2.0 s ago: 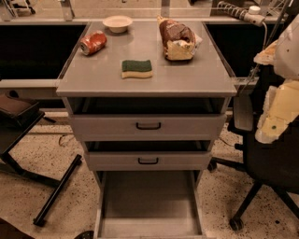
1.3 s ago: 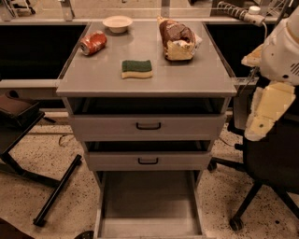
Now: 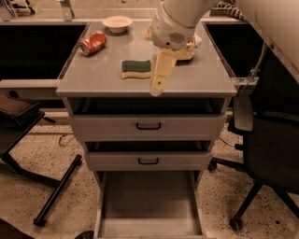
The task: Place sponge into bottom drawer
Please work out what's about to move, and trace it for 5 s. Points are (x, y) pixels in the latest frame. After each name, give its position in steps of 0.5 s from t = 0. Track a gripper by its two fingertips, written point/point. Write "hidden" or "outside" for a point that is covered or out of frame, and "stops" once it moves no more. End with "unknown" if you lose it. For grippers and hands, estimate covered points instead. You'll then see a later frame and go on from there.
green and yellow sponge: (137, 69) (137, 69) (137, 69) (137, 69) (137, 69) (137, 69) (137, 69) (137, 69) (137, 70) (139, 69) (143, 62)
robot gripper with yellow fingers: (155, 94)/(143, 35) (155, 94)/(145, 38) (155, 93)/(150, 45) (144, 87)/(142, 48) (143, 84)/(142, 45) (132, 81)/(130, 44) (131, 83)/(130, 45) (129, 85)/(129, 52) (127, 82)/(127, 58) (127, 77)/(127, 60) (130, 70)/(130, 54)

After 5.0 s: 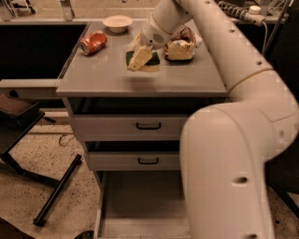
green and yellow sponge: (143, 62) (141, 75) (138, 89) (136, 102) (136, 122) (133, 140) (127, 153) (128, 164) (125, 178) (121, 194) (120, 200)
robot gripper with yellow fingers: (130, 70)/(130, 54) (128, 85)/(123, 67) (126, 99)/(119, 80) (123, 112)/(116, 94) (122, 132)/(116, 115) (119, 149)/(113, 133) (114, 162)/(107, 147) (114, 171)/(109, 156) (111, 184)/(108, 170) (108, 200)/(105, 185) (107, 206)/(104, 190)

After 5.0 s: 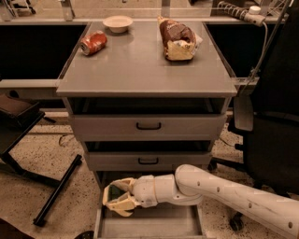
green and yellow sponge: (120, 200) (119, 195) (123, 193) (129, 191) (134, 195) (134, 194) (135, 193) (138, 197) (140, 202) (140, 205) (140, 206)
robot gripper with yellow fingers: (107, 206)/(104, 190) (106, 201)/(105, 186) (110, 197)/(111, 182) (118, 193)/(121, 180) (123, 195)/(128, 183) (124, 193)/(129, 182) (126, 193)/(131, 183) (128, 195)/(135, 186) (131, 200)/(138, 191) (131, 203)/(138, 194) (132, 204)/(139, 195)

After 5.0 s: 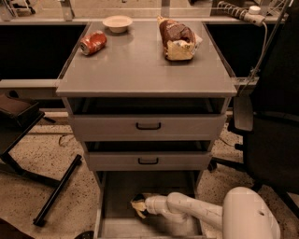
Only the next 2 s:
robot gripper with yellow fingers: (132, 204)/(139, 195) (135, 205)/(141, 197) (135, 205)/(141, 197) (132, 210)/(147, 195) (129, 214)/(154, 194)

